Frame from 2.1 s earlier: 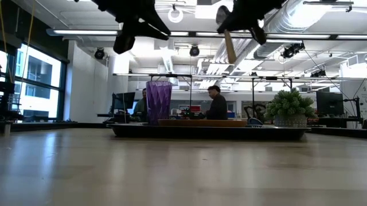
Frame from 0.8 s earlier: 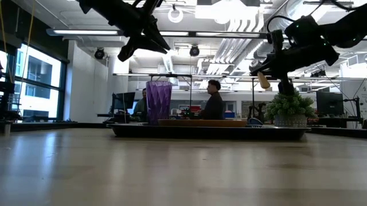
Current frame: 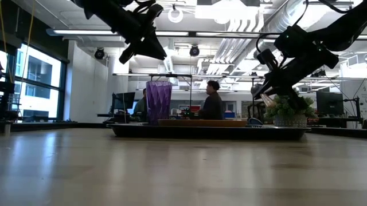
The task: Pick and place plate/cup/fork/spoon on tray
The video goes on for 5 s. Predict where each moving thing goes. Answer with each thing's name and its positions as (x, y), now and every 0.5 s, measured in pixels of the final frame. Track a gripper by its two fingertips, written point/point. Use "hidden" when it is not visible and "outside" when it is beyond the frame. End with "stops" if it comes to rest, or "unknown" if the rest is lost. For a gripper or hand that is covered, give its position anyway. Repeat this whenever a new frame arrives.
metal spoon with wooden handle: (263, 96) (265, 101) (258, 111) (257, 118) (257, 120) (257, 124) stops
robot's right gripper: (254, 98)/(254, 98) (256, 102)/(256, 102) (247, 112)/(247, 112) (248, 122)/(248, 122) (248, 124)/(248, 124) (248, 130)/(248, 130) (247, 129)/(247, 129) (247, 129)/(247, 129) (246, 129)/(249, 132) stops

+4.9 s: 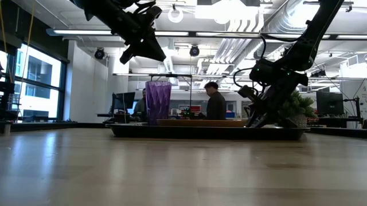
metal spoon with wooden handle: (256, 127) (257, 124) (259, 121) (266, 106) (271, 95) (268, 106) (263, 114) (259, 105) (259, 110) (259, 118) (258, 120)
robot's left gripper: (164, 59)/(166, 58) (164, 59)/(166, 58) (165, 59)/(166, 58) (165, 59)/(166, 58) (165, 59)/(166, 58) (165, 59)/(166, 58) (163, 61)/(164, 60) (162, 63)/(163, 61) (160, 65)/(161, 63) stops
robot's right gripper: (246, 131)/(249, 133) (247, 129)/(247, 129) (256, 123)/(256, 123) (261, 103)/(261, 103) (261, 96)/(261, 96) (259, 109)/(259, 109) (258, 117)/(258, 117) (249, 103)/(249, 103) (251, 111)/(251, 111) (252, 120)/(252, 120) (251, 121)/(251, 121)

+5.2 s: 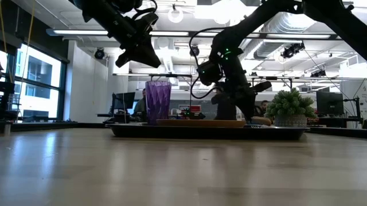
metal spoon with wooden handle: (257, 120) (266, 124) (264, 126) (262, 127) (259, 129) stops
robot's right gripper: (252, 121)/(252, 121) (261, 127)/(261, 127) (258, 128)/(258, 128) (256, 129)/(257, 129) (256, 131)/(256, 131) (251, 130)/(252, 130) (249, 131)/(250, 130) (251, 130)/(252, 130) stops

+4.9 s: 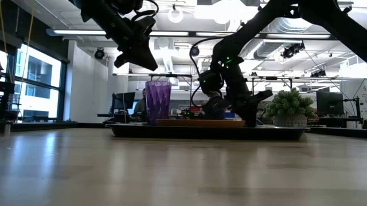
robot's right gripper: (253, 130)/(254, 129) (252, 130)/(253, 130) (254, 130)/(255, 130) (253, 130)/(255, 130) (250, 131)/(257, 129) (249, 112)/(255, 111) (249, 104)/(255, 103) (253, 115)/(259, 116) (252, 124)/(258, 124) (251, 127)/(257, 127) (253, 132)/(259, 131)

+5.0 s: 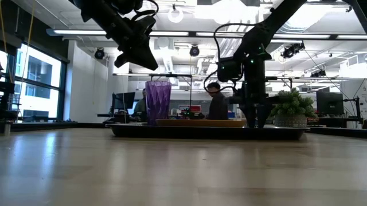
robot's left gripper: (156, 69)/(157, 67) (156, 69)/(157, 68) (156, 69)/(157, 67) (156, 69)/(157, 67) (156, 69)/(157, 67) (156, 69)/(157, 67) (156, 69)/(157, 67) (156, 69)/(157, 67) (158, 43)/(159, 41) (129, 17)/(128, 15) (98, 5)/(97, 3)
robot's right gripper: (253, 132)/(259, 131) (252, 134)/(259, 134) (254, 134)/(261, 134) (253, 128)/(259, 128) (258, 132)/(264, 131) (256, 134)/(263, 134) (256, 134)/(263, 134) (256, 129)/(263, 129) (237, 80)/(243, 83) (212, 39)/(216, 45) (202, 17)/(205, 24)

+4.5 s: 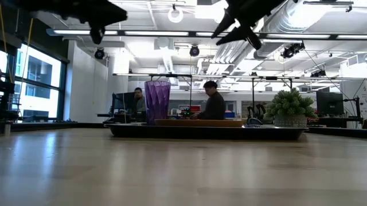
robot's left gripper: (129, 17)/(128, 15) (98, 5)/(97, 3) (91, 29)/(90, 27) (100, 53)/(100, 51) stops
robot's right gripper: (212, 39)/(216, 45) (202, 17)/(205, 24) (202, 19)/(205, 26) outside/(216, 3) outside outside/(287, 5) (280, 46)/(279, 52) (284, 55)/(281, 61) (303, 41)/(296, 49) (298, 48)/(292, 54) (298, 48)/(292, 55)

